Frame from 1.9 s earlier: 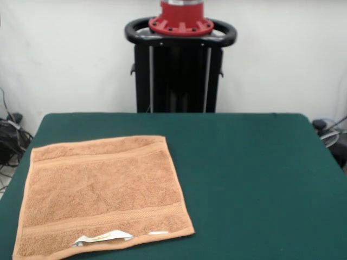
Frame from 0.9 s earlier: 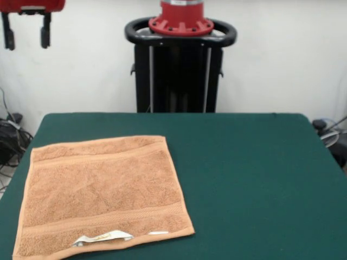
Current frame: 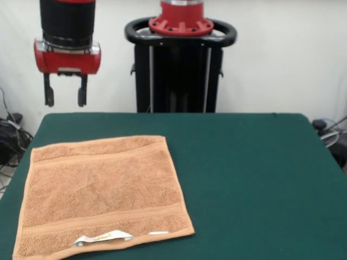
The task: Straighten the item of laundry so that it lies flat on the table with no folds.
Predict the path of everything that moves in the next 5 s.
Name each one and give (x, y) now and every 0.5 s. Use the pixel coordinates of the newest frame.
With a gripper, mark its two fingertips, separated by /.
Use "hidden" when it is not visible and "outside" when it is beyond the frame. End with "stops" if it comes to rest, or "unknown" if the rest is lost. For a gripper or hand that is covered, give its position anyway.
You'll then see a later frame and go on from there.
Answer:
robot gripper: (49, 106)/(82, 106) (90, 120)/(119, 119) (107, 127)/(134, 127) (135, 126)/(142, 126) (141, 128)/(147, 128) (147, 131)/(153, 132) (157, 139)/(163, 139) (170, 146)/(176, 147) (174, 150)/(180, 151) (176, 145)/(182, 145) (173, 139)/(179, 140)

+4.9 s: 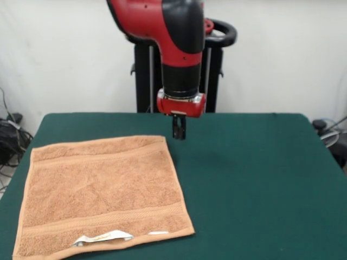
robot gripper: (176, 139)/(182, 139) (159, 141)/(165, 142) (148, 146)/(154, 146) (140, 149)/(146, 150) (140, 149)/(146, 151) (140, 149)/(146, 151) (145, 148)/(151, 148) (149, 141)/(155, 142) (151, 141)/(157, 141) (153, 151)/(159, 151) (153, 155)/(160, 156)

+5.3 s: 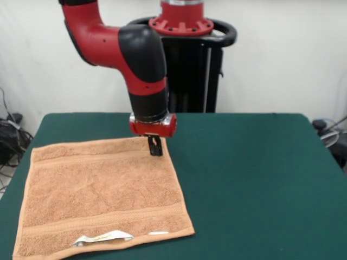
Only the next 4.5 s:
robot gripper: (153, 155)/(160, 156) (153, 150)/(160, 151) (146, 145)/(153, 145) (137, 142)/(144, 142) (131, 146)/(137, 147) (127, 156)/(134, 157) stops

